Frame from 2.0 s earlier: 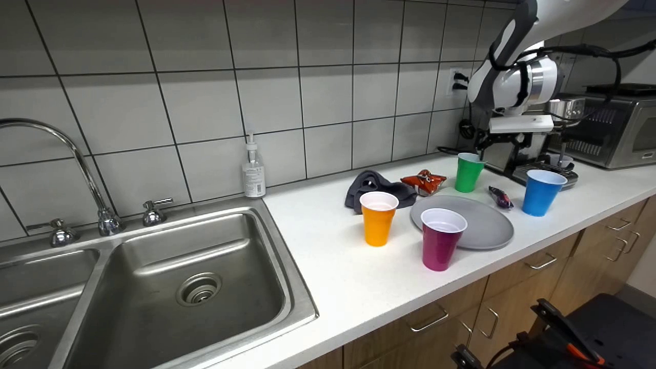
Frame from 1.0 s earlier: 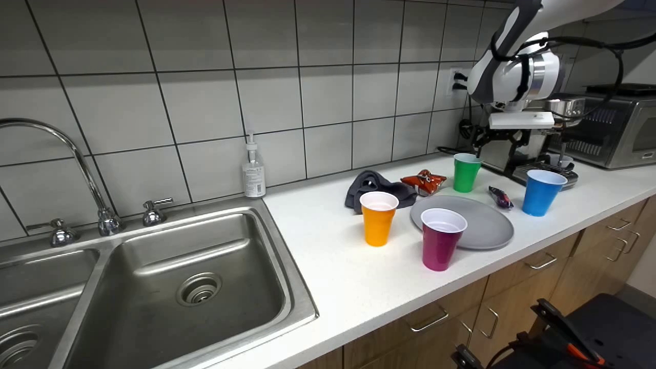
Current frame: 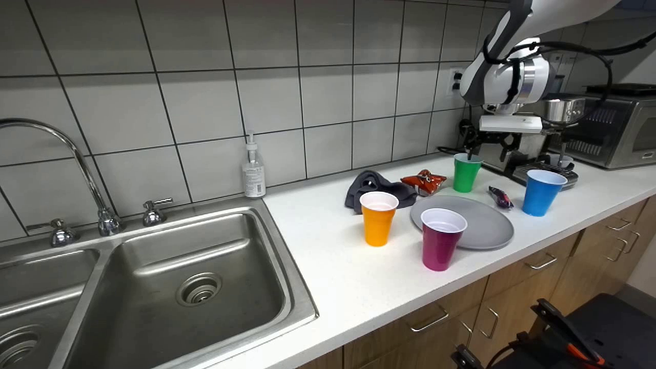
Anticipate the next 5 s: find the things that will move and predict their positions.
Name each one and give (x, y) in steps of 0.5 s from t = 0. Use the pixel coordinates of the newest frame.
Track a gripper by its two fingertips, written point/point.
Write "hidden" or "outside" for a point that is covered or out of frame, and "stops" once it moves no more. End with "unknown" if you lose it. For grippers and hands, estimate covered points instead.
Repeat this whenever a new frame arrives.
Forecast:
gripper: (501, 160)/(471, 160) (501, 160)/(471, 160) (500, 160)/(470, 160) (498, 157)/(468, 156) (495, 159)/(466, 158) (495, 165)/(467, 164) (485, 166)/(474, 166) (481, 164)/(480, 164) (488, 161)/(487, 161) stops

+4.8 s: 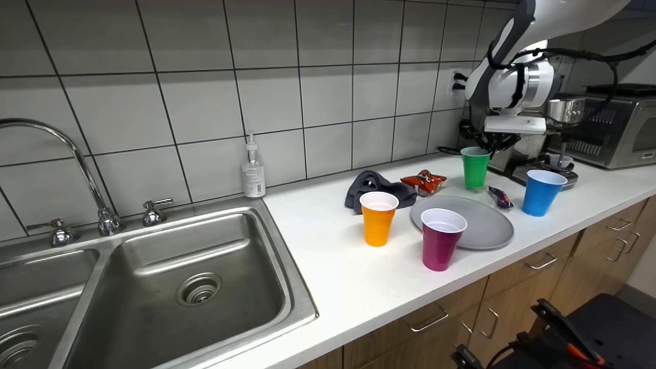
green plastic cup: (475, 167) (475, 168) (470, 173) (464, 178) (459, 182) (458, 187) (453, 189) stops
gripper: (490, 158)/(488, 158) (490, 159)/(488, 159) (485, 164)/(484, 164) (477, 170)/(476, 170) (474, 172)/(472, 172) (473, 177)/(471, 177) (467, 179)/(466, 179) (473, 179)/(461, 178) (488, 170)/(460, 169) (502, 157)/(473, 158) (518, 156)/(488, 156)

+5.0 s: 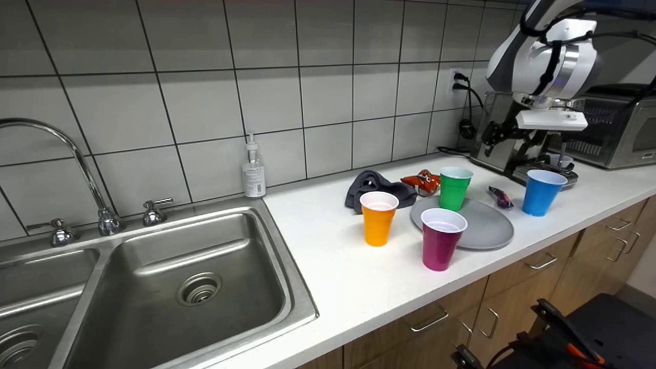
gripper: (518, 156)/(488, 156) (534, 155)/(504, 156) (545, 155)/(518, 158) (544, 164)/(521, 168) (539, 173)/(519, 178) (539, 174)/(519, 180) (539, 174)/(519, 180) (539, 177)/(519, 182) (535, 181)/(518, 186) (526, 186)/(521, 187) (527, 183)/(526, 183)

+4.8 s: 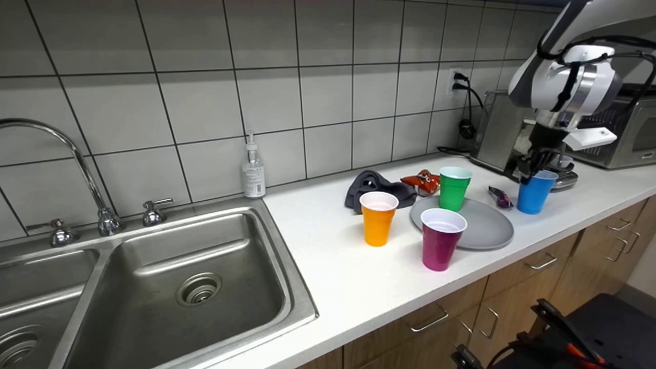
blue plastic cup: (535, 191) (535, 186) (536, 182) (530, 184) (519, 190) (506, 193) (500, 194) (497, 194) (495, 196) (493, 200) (492, 201)
gripper: (526, 184)/(525, 184) (528, 181)/(527, 181) (532, 175)/(531, 176) (531, 175)/(531, 176) (517, 183)/(517, 184) (504, 188)/(503, 189) (499, 189)/(499, 189) (497, 190)/(496, 191) (494, 193)/(494, 193) (494, 194)/(493, 198) (497, 188)/(495, 202)

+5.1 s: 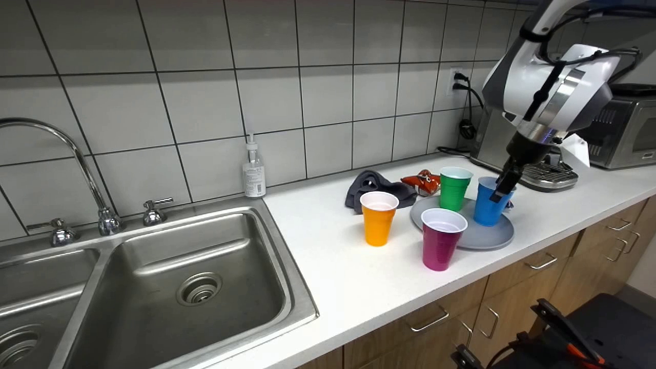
gripper: (499, 185)/(495, 201) (499, 179)/(496, 195) (496, 169)/(493, 186) (489, 164)/(486, 180) (477, 166)/(476, 182) (470, 170)/(471, 188) (466, 179)/(469, 197) (466, 182)/(469, 201) (467, 184)/(470, 203) (473, 189)/(473, 207) (472, 191)/(467, 208)

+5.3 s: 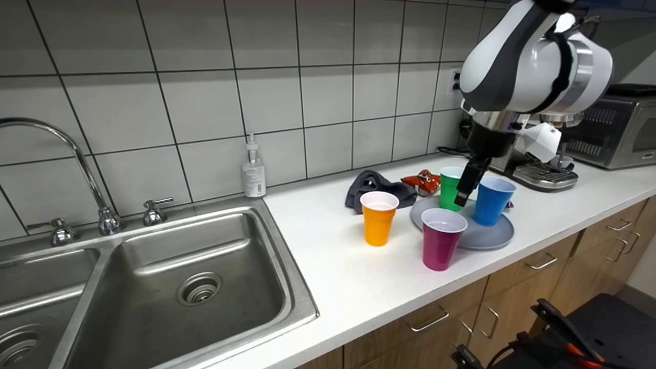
gripper: (470, 188)/(461, 204) (475, 186)/(461, 205) (477, 189)/(460, 207) (477, 189)/(461, 208) (480, 191)/(458, 208) (477, 197)/(451, 212) (475, 206)/(446, 221) (478, 216)/(447, 230) (474, 228)/(453, 237) (465, 233)/(462, 235) (463, 232)/(461, 233)

